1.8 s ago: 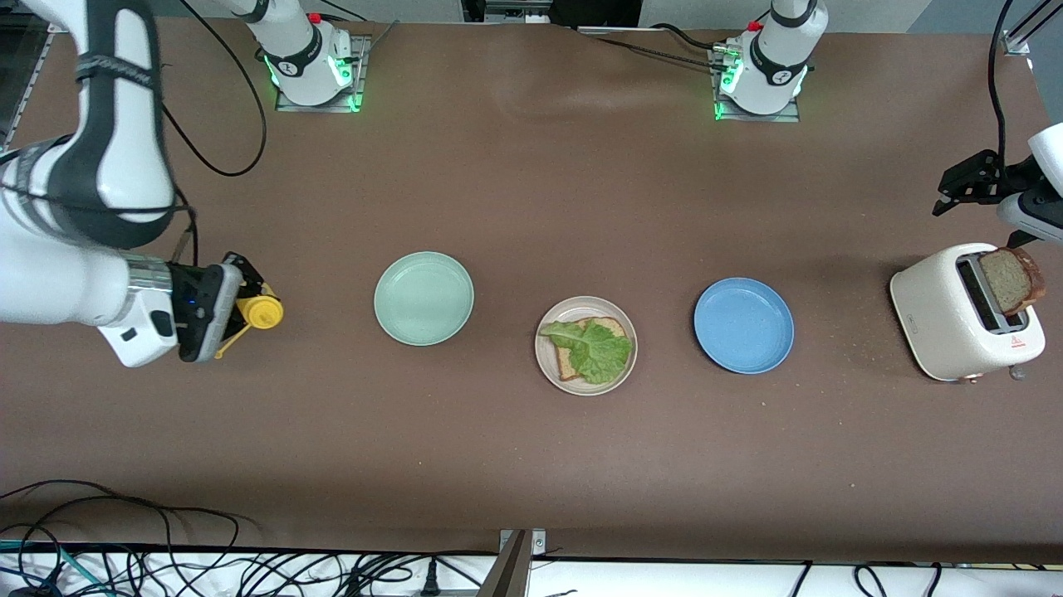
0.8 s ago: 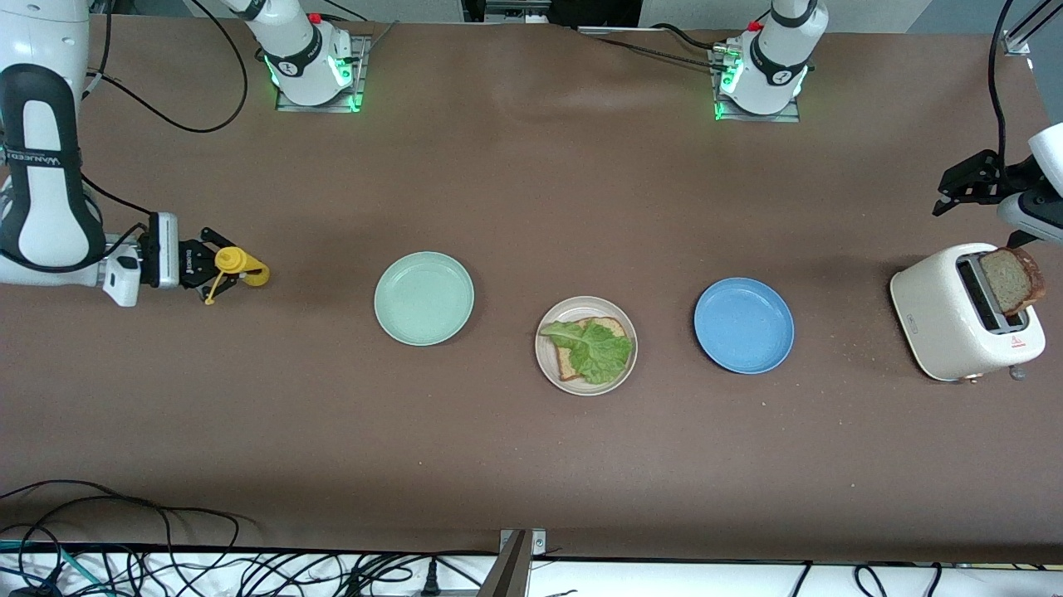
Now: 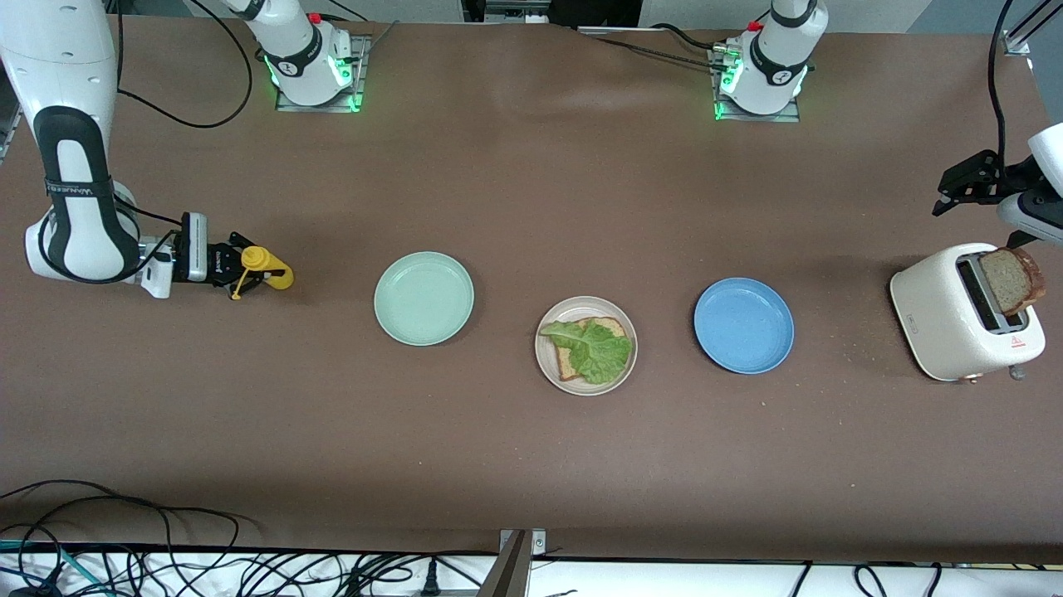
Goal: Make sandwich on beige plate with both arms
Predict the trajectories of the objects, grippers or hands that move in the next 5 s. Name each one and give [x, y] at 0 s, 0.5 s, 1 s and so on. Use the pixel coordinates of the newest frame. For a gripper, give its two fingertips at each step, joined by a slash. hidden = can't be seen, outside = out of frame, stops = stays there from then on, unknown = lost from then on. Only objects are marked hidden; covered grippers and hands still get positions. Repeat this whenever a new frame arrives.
robot's left gripper: [939, 210]/[1008, 240] [939, 210]/[1008, 240] [939, 210]/[1008, 240] [939, 210]/[1008, 240] [939, 210]/[1008, 240] [939, 210]/[1008, 240] [939, 210]/[1008, 240] [942, 208]/[1011, 237] [997, 205]/outside [1013, 219]/outside [1056, 235]/outside
robot's right gripper: [283, 271]/[282, 266] [280, 283]/[279, 256] [269, 289]/[269, 249] [238, 289]/[242, 248] [152, 299]/[159, 252] [92, 297]/[113, 251] [79, 281]/[117, 251] [84, 257]/[142, 247] [97, 246]/[156, 245] [104, 227]/[167, 229] [116, 223]/[178, 226]

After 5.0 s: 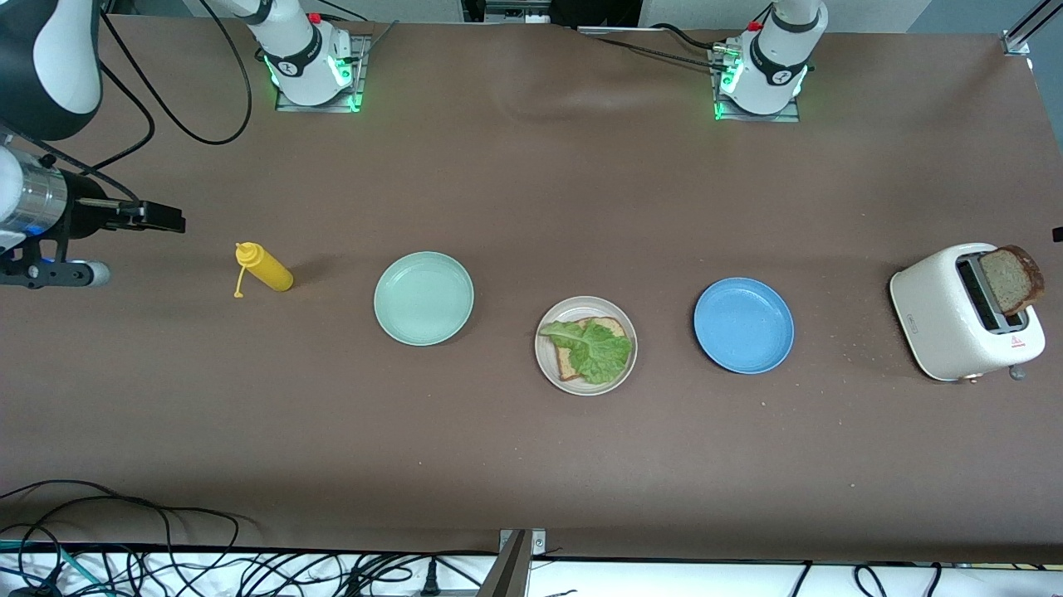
toasted bread slice: [1008, 280] [1008, 280] [1008, 280] [1008, 280] [1008, 280] [1011, 280] [993, 284] [910, 298] [828, 312] [741, 329] [644, 352]
robot's left gripper: [1059, 235]/outside [1051, 261]/outside [1031, 283]/outside [1021, 290]/outside [1012, 284]/[1046, 275] [1025, 281]/[1031, 279] [1042, 277]/[1047, 276] [1041, 281]/[1046, 280] [914, 305]/[918, 305] [744, 335]/[746, 335] [660, 357]/[662, 358]

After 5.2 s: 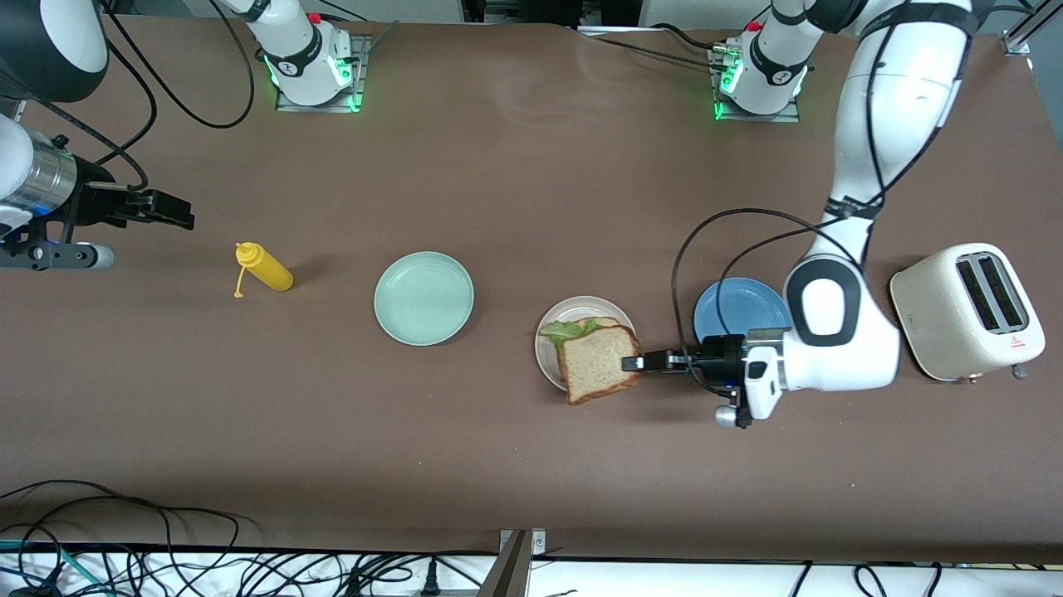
toasted bread slice: [598, 363] [590, 355] [585, 348] [583, 343] [588, 342] stops
robot's left gripper: [624, 363]/[626, 363] [612, 356]/[614, 356] [599, 348]/[601, 348] [601, 343]/[603, 343] [609, 343]/[619, 342] [621, 341]/[647, 342] [669, 356]/[699, 360] [762, 356]/[806, 367] [818, 333]/[873, 338] [859, 310]/[917, 307] [874, 293]/[933, 286]

